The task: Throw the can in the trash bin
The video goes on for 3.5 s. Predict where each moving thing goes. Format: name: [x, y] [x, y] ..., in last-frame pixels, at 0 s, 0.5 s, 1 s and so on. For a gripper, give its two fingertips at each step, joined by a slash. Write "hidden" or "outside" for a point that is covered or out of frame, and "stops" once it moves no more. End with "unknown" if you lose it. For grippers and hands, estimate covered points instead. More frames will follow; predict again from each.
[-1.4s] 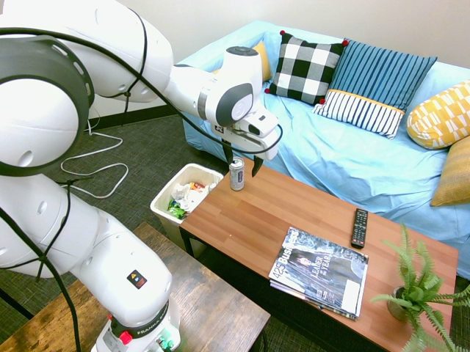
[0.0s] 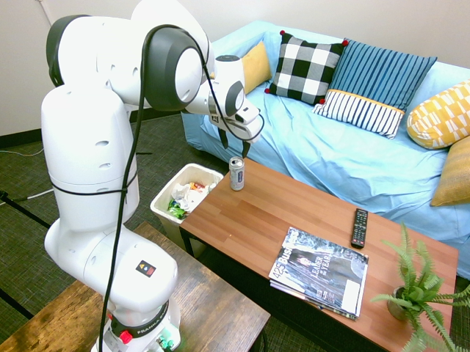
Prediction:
silver drink can: [236, 175] [236, 175] [236, 175] [236, 175] [236, 175] [237, 171] [216, 146] [182, 149]
gripper: [244, 155]/[228, 146] [243, 163]/[228, 154] [247, 168]/[232, 159] [244, 172]/[229, 164] [244, 173]/[230, 165] [242, 170]/[233, 164] [212, 144]/[204, 142] [184, 150]/[176, 149]

